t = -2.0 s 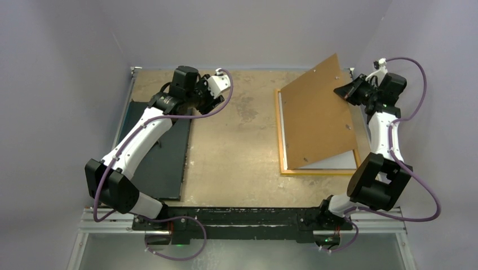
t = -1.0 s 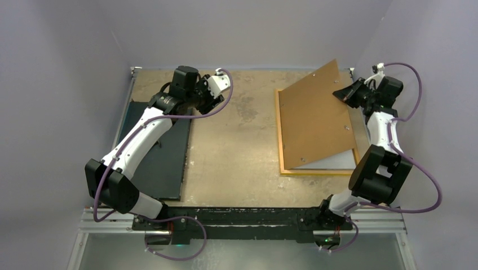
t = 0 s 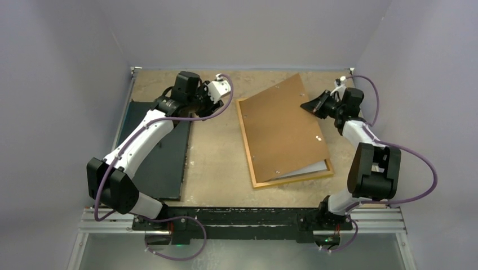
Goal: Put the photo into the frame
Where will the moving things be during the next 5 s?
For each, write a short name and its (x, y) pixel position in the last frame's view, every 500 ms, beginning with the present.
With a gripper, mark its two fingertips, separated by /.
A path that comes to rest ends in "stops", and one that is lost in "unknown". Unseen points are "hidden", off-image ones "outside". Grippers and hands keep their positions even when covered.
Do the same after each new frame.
brown backing board: (284, 130) (270, 138) (256, 145) (252, 149) (253, 149) (254, 148) (261, 147) stops
wooden picture frame: (283, 137) (270, 142) (256, 148) (252, 149) (253, 149) (254, 148) (261, 147) stops
robot's left gripper: (208, 100)/(214, 110) (199, 117)/(205, 126) (199, 130)/(206, 139) (199, 132)/(206, 140) (200, 135)/(206, 143) (206, 136)/(212, 143) (212, 125)/(220, 133) (187, 98)/(204, 112) (204, 134)/(214, 142) (211, 149)/(218, 154) (216, 153)/(219, 156)
robot's right gripper: (302, 105)/(302, 105) (284, 117)/(284, 117) (271, 125)/(279, 131) (273, 122)/(290, 128) (277, 125)/(294, 132) (274, 131)/(290, 138) (259, 145)/(275, 150) (236, 149)/(252, 152) (219, 161)/(233, 161) (215, 164)/(229, 163) (216, 165)/(228, 164)

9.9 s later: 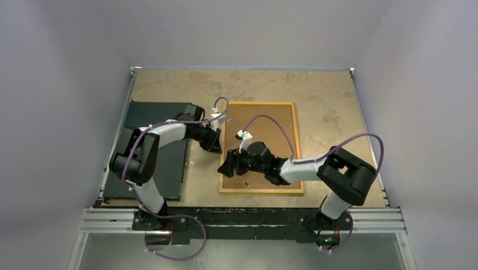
robot's left gripper: (221, 151)/(222, 152) (221, 151)/(222, 152) (221, 151)/(222, 152) (221, 151)/(222, 152) (221, 151)/(222, 152) (221, 151)/(222, 152) (221, 151)/(222, 152) (220, 132)/(223, 134) (223, 126)/(224, 126) stops
robot's right gripper: (218, 169)/(229, 164) (215, 169)/(225, 164) (214, 166)/(223, 162) (216, 166)/(226, 162) (216, 168)/(226, 163) (215, 165)/(225, 161) (214, 165)/(224, 161) (235, 130)/(248, 128) (231, 112)/(243, 112) (224, 118)/(236, 120) (221, 117)/(233, 119)

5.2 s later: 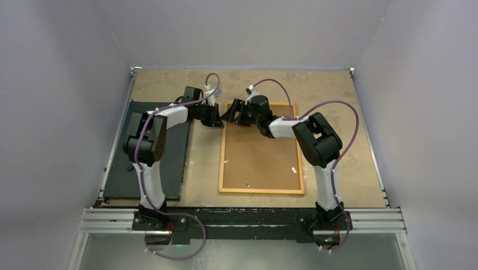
robot's left gripper: (223, 126)/(224, 126) (223, 126)/(224, 127) (223, 126)/(224, 127) (223, 126)/(224, 127) (223, 126)/(224, 127) (223, 126)/(224, 127) (223, 126)/(224, 127) (223, 127)/(224, 127) (220, 128)/(223, 129) (217, 143)/(220, 144) (221, 146)/(224, 148)
robot's right gripper: (222, 117)/(233, 120) (224, 115)/(235, 119) (222, 113)/(232, 117) (220, 113)/(230, 117) (219, 114)/(227, 117) (219, 113)/(229, 117) (217, 114)/(228, 117) (218, 111)/(229, 115) (244, 109)/(258, 112) (246, 143)/(260, 144) (243, 147)/(254, 145)

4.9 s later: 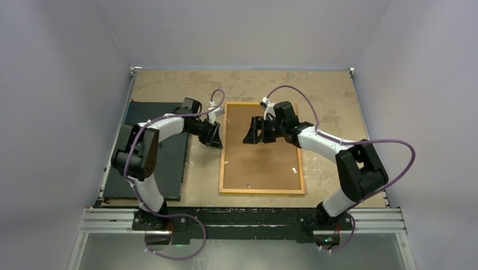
robot's left gripper: (220, 145)/(223, 147) (222, 147)/(224, 148) (222, 147)/(224, 148) (222, 148)/(223, 148) (222, 147)/(223, 148) (222, 147)/(223, 148) (222, 147)/(224, 147) (222, 146)/(223, 146) (221, 143)/(222, 144) (217, 124)/(219, 125) (220, 149)/(221, 151)
robot's right gripper: (244, 141)/(255, 140) (242, 172)/(252, 169) (239, 183)/(247, 179) (237, 187)/(245, 183) (239, 192)/(245, 187) (236, 195)/(243, 189) (238, 193)/(241, 190) (236, 193)/(240, 189) (234, 191)/(242, 183) (272, 120)/(291, 127) (292, 112)/(308, 123)

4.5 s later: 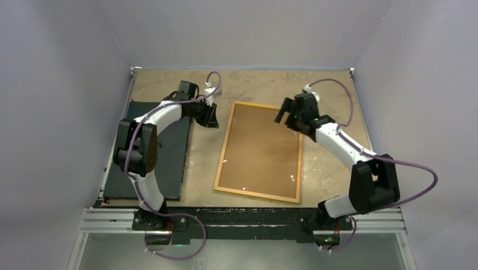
brown backing board: (263, 150) (267, 147) (272, 143) (272, 143) (270, 144) (270, 144) (270, 152) (269, 156) (268, 161) stops
wooden picture frame: (263, 150) (267, 147) (272, 143) (272, 143) (270, 144) (270, 144) (270, 152) (269, 156) (268, 161) stops
robot's left gripper: (217, 125)/(218, 126) (221, 149)/(222, 151) (233, 156)/(233, 157) (243, 168)/(244, 171) (214, 110)/(217, 112) (220, 121)/(223, 122) (220, 139)/(221, 140) (216, 150)/(218, 151) (219, 145)/(221, 146) stops
robot's right gripper: (276, 119)/(294, 126) (292, 111)/(307, 123) (269, 90)/(283, 99) (247, 92)/(261, 98) (251, 84)/(266, 90) (247, 109)/(262, 115) (242, 121)/(256, 127) (224, 135)/(239, 140) (219, 132)/(234, 138) (219, 130)/(233, 136) (219, 129)/(231, 135)

